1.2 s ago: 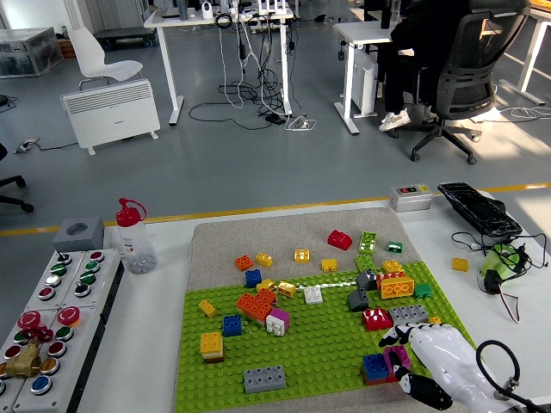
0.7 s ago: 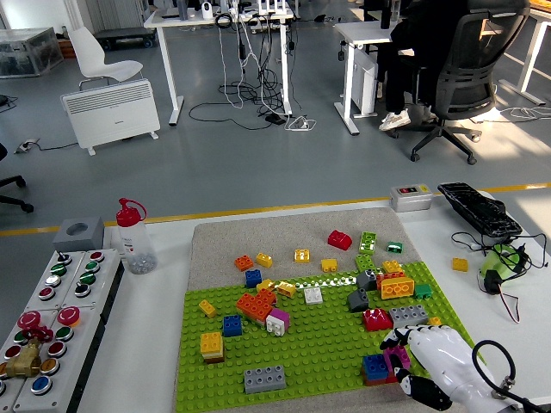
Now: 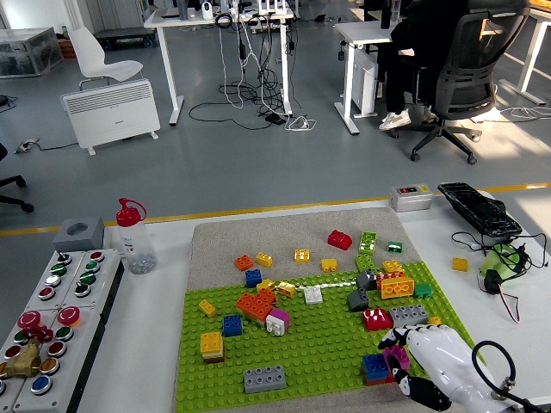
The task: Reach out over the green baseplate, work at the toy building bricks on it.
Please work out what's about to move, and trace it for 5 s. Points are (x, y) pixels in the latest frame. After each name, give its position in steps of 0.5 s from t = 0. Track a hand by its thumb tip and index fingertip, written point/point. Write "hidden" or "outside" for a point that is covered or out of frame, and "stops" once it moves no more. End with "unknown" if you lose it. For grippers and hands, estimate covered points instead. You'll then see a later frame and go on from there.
white and black five-fingered robot hand: (391, 357)/(379, 348) (388, 358)/(377, 348) (387, 357)/(376, 347) (393, 337)/(382, 326) (404, 298)/(394, 281) (406, 263)/(398, 239) (447, 244)/(437, 215) (527, 241)/(509, 209) (549, 244)/(536, 217) (549, 251)/(536, 229) (549, 249)/(525, 234)

